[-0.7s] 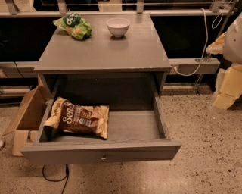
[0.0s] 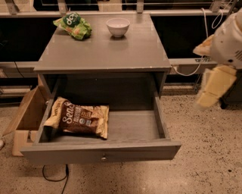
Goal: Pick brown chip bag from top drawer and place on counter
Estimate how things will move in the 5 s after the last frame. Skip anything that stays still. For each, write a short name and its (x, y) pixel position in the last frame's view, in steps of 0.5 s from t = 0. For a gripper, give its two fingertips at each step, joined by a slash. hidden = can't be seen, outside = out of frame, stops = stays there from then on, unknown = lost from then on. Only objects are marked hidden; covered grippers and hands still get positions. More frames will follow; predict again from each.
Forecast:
brown chip bag: (78, 119) (78, 119) (78, 119) (78, 119) (78, 119) (78, 118) (77, 118) (79, 114) (87, 103) (99, 90) (104, 80)
robot gripper: (199, 108)/(194, 52) (135, 110)/(140, 66) (103, 112)/(112, 74) (89, 115)/(99, 81) (85, 121)/(95, 91) (82, 124)/(90, 100) (80, 125)/(87, 107) (82, 121)/(89, 108) (92, 109)/(98, 98) (105, 97)/(111, 86) (110, 86)/(116, 76)

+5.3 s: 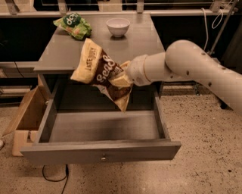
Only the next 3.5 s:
brown chip bag: (103, 74) (107, 48) (110, 34) (110, 36) (111, 40) (112, 41) stops
robot gripper: (110, 80)/(116, 70) (113, 54)/(118, 44) (114, 39)/(119, 30) (113, 39)/(117, 30) (112, 42)/(117, 33) (110, 43)/(117, 27) (111, 38)/(123, 12) (113, 32)/(128, 3)

